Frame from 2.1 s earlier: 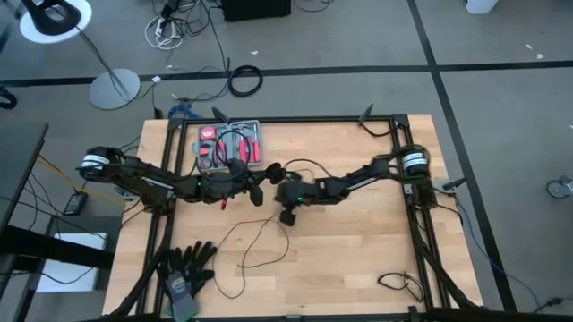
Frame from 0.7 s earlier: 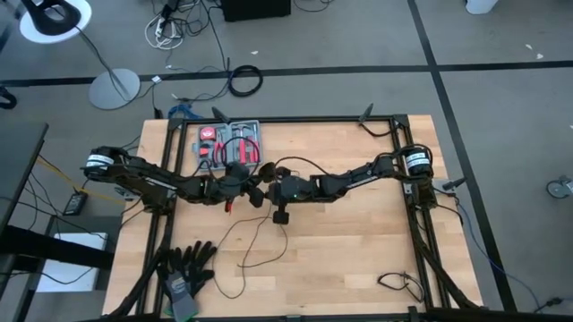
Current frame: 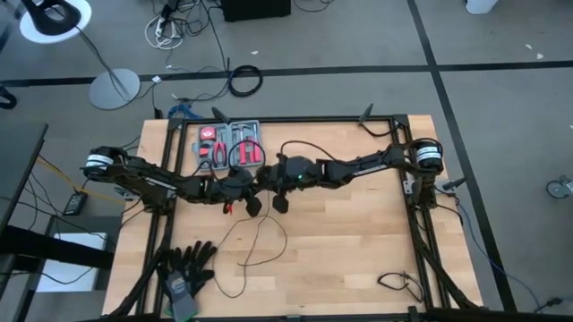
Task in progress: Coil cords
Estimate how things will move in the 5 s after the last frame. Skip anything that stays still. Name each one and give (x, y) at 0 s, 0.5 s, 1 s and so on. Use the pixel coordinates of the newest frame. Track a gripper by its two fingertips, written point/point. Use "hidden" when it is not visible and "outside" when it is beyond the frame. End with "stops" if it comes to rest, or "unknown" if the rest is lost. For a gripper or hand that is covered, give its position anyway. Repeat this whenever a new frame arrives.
black computer mouse: (266, 175) (281, 172) (284, 173) (287, 175) (288, 176) (288, 176) (288, 176) hidden hidden hidden hidden
robot's left gripper: (265, 187)/(265, 187) (265, 189)/(265, 189) (264, 189)/(265, 190) (271, 193)/(272, 197) (267, 183)/(269, 186) (252, 184)/(253, 185) (239, 177)/(239, 177) (246, 178)/(247, 178) (252, 185)/(256, 186) (250, 185)/(254, 185) (247, 186)/(251, 186)
robot's right gripper: (260, 186)/(260, 186) (268, 192)/(268, 192) (276, 201)/(277, 196) (275, 200)/(276, 194) (275, 198)/(276, 192) (275, 189)/(277, 183) (280, 187)/(282, 181) (283, 191)/(285, 185) (286, 197)/(287, 191) stops

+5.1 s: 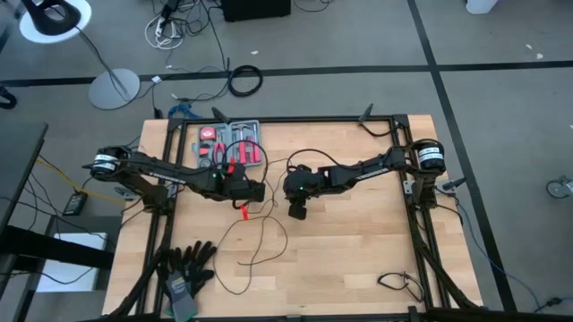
robot's left gripper: (247, 186)/(250, 187) (249, 188)/(252, 189) (251, 189)/(251, 189) (256, 187)/(256, 187) (276, 192)/(276, 192) (276, 182)/(276, 182) (278, 174)/(278, 174) stops
robot's right gripper: (286, 199)/(287, 192) (286, 199)/(287, 192) (285, 199)/(287, 192) (294, 203)/(294, 197) (306, 217)/(306, 212) (313, 196)/(315, 191) (290, 203)/(291, 198) (289, 202)/(291, 196) (294, 202)/(295, 196) (293, 206)/(294, 200) (290, 203)/(291, 196)

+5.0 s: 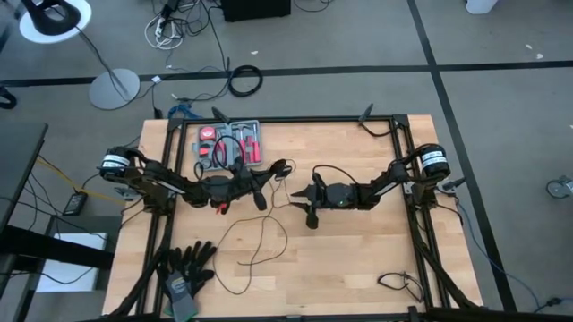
robot's right gripper: (290, 203)/(291, 196) (294, 208)/(295, 202) (291, 209)/(292, 203) (290, 207)/(291, 201) (284, 199)/(285, 193) (290, 193)/(290, 192) (290, 181)/(290, 181) (285, 179)/(285, 179) (284, 186)/(284, 185) (287, 184)/(287, 183) (297, 188)/(298, 186)

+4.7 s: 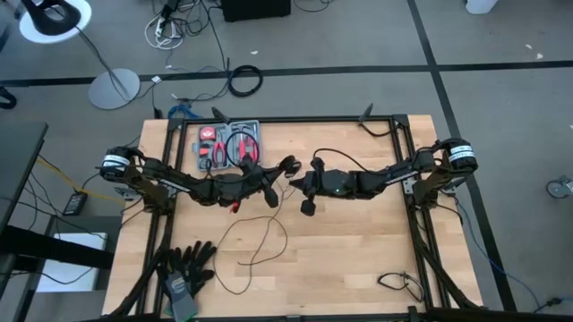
black computer mouse: (290, 166) (291, 166) (286, 163) (281, 161) (281, 163) (279, 171) (278, 176) (276, 168) (281, 170) (273, 170) (266, 170)
robot's left gripper: (283, 168)/(283, 168) (283, 169)/(283, 169) (280, 165)/(280, 165) (275, 163)/(275, 163) (275, 164)/(275, 164) (277, 171)/(277, 171) (271, 177)/(271, 177) (269, 168)/(269, 168) (274, 173)/(274, 173) (268, 173)/(268, 173) (261, 173)/(261, 173)
robot's right gripper: (290, 184)/(290, 183) (297, 190)/(299, 185) (294, 198)/(297, 192) (280, 198)/(282, 191) (273, 196)/(274, 191) (284, 184)/(284, 184) (289, 172)/(289, 172) (268, 188)/(268, 188) (278, 191)/(279, 189) (298, 194)/(299, 191) (292, 186)/(293, 183)

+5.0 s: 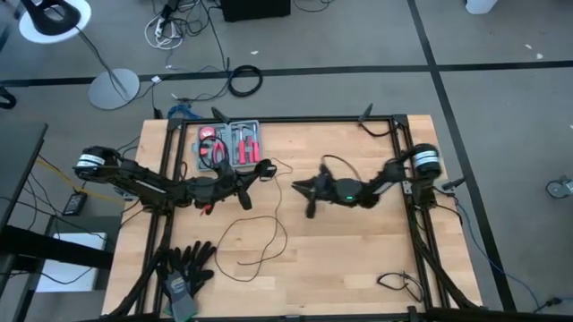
black computer mouse: (266, 170) (267, 172) (267, 174) (268, 175) (267, 175) (266, 166) (266, 159) (268, 159) (261, 161) (252, 162) (252, 162)
robot's left gripper: (261, 173)/(261, 173) (262, 173)/(262, 173) (263, 174)/(263, 174) (263, 177)/(263, 177) (261, 177)/(261, 177) (260, 171)/(260, 171) (257, 161)/(257, 161) (262, 161)/(262, 161) (260, 168)/(260, 168) (248, 167)/(248, 167) (248, 166)/(248, 166)
robot's right gripper: (292, 186)/(293, 183) (273, 184)/(274, 182) (271, 181)/(272, 178) (274, 174)/(274, 174) (286, 165)/(286, 165) (274, 163)/(274, 163) (266, 174)/(266, 174) (265, 181)/(265, 179) (280, 195)/(282, 189) (282, 193)/(284, 188) (262, 198)/(264, 190)

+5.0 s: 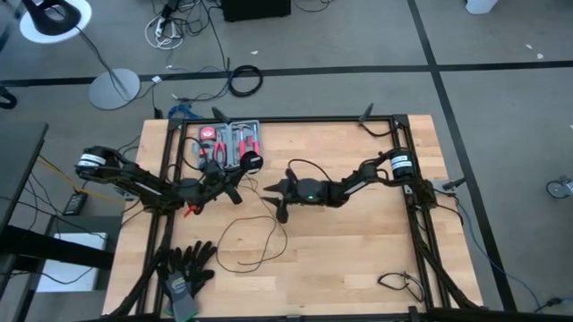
black computer mouse: (252, 162) (252, 162) (254, 167) (257, 172) (258, 170) stops
thin black mouse cord: (253, 228) (253, 228) (260, 219) (266, 210) (265, 212) (264, 215) (266, 212) (270, 210) stops
robot's left gripper: (248, 166)/(248, 166) (248, 166)/(248, 166) (248, 168)/(248, 168) (253, 175)/(253, 175) (256, 177)/(256, 177) stops
robot's right gripper: (262, 198)/(264, 190) (261, 195)/(262, 192) (279, 184)/(279, 184) (292, 159)/(292, 158) (290, 158)/(290, 158) (271, 179)/(271, 179) (274, 163)/(274, 163) (309, 174)/(309, 174) (318, 195)/(318, 195) (321, 194)/(323, 190) (321, 179)/(325, 170)

